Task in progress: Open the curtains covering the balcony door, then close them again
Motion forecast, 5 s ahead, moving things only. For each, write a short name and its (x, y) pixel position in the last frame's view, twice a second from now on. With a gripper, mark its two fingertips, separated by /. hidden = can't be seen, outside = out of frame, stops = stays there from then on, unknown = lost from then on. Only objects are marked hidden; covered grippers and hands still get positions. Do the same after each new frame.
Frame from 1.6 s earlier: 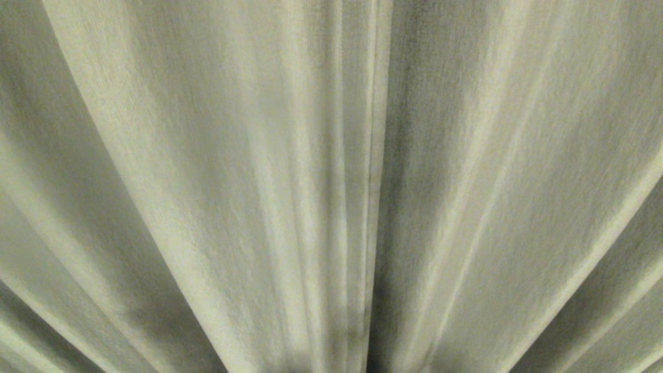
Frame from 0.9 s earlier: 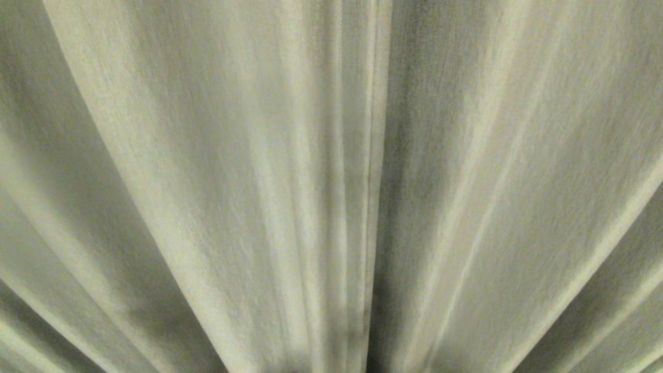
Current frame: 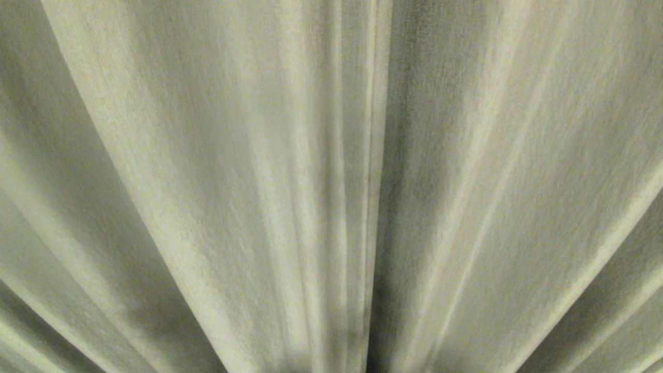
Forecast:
left gripper: outside outside outside outside outside outside (23, 242)/(0, 278) (94, 195)/(64, 243) (175, 139)/(176, 187) (231, 95)/(285, 116) (283, 59)/(311, 63)

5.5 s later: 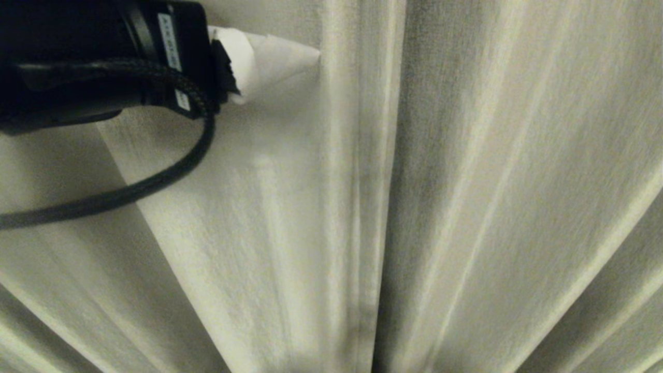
beige curtain panel: (194, 184) (189, 184) (186, 184) (186, 185) (178, 186) (168, 189) (161, 191) (148, 195) (131, 200) (120, 205) (114, 207)
beige curtain panel: (516, 188) (516, 188) (516, 188) (515, 187) (508, 187) (499, 187) stops
left gripper: (295, 52)/(320, 54) (297, 28)/(313, 24) (323, 30)/(338, 31) (346, 23)/(359, 29) (333, 25)/(344, 31) (312, 20)/(320, 25) (289, 16)/(296, 20) (251, 9)/(257, 13) (197, 13)/(203, 18) (136, 14)/(142, 18) (95, 19)/(102, 23)

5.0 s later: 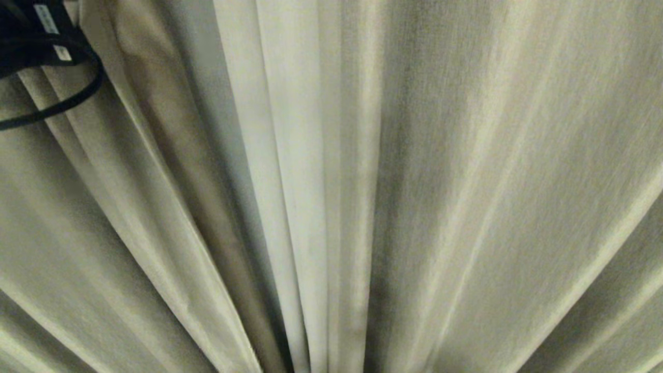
beige curtain panel: (114, 207) (106, 209) (102, 207) (102, 207) (104, 207) (106, 207) (105, 207) (104, 207) (100, 209) (87, 217) (77, 225)
left gripper: (95, 19)/(102, 23) (70, 60)/(75, 66) (61, 77)/(66, 82) (62, 75)/(67, 80) (69, 68)/(75, 74) (78, 65)/(83, 71) (79, 63)/(84, 68) (79, 61)/(84, 66) (79, 59)/(84, 64) outside outside

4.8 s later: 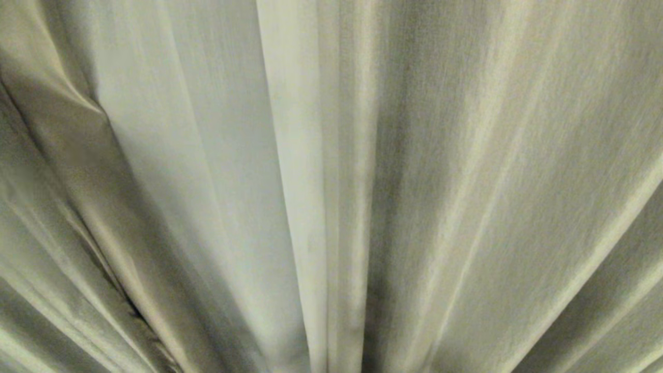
beige curtain panel: (79, 222) (75, 231) (71, 239) (65, 245) (58, 233) (62, 226) (85, 220) (138, 195) (196, 185) (207, 184) (201, 184)
beige curtain panel: (496, 187) (496, 187) (496, 187) (496, 187) (496, 187) (496, 187) (496, 187) (496, 187) (511, 187) stops

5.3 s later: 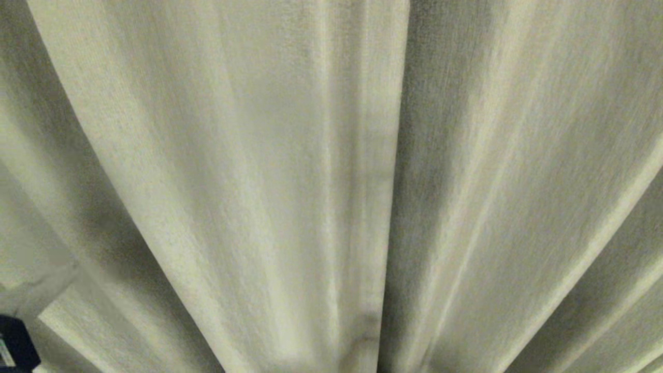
left gripper: (77, 262)/(80, 270) (87, 313)/(90, 323) outside outside outside outside outside outside outside outside outside

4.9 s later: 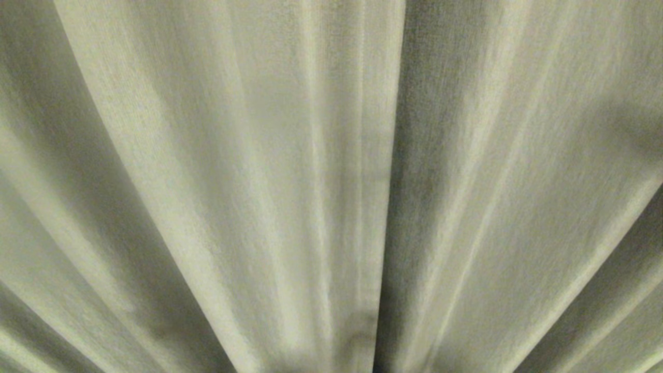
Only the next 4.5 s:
beige curtain panel: (195, 184) (195, 184) (195, 184) (195, 184) (195, 184) (193, 184) (190, 185) (155, 191) (115, 205) (86, 228)
beige curtain panel: (516, 188) (518, 188) (520, 190) (522, 190) (524, 190) (527, 190) (546, 191) (562, 199) (564, 204) (568, 210)
right gripper: outside (588, 75)/(589, 84) (590, 52)/(590, 61) (597, 41)/(597, 51) outside outside outside outside outside outside

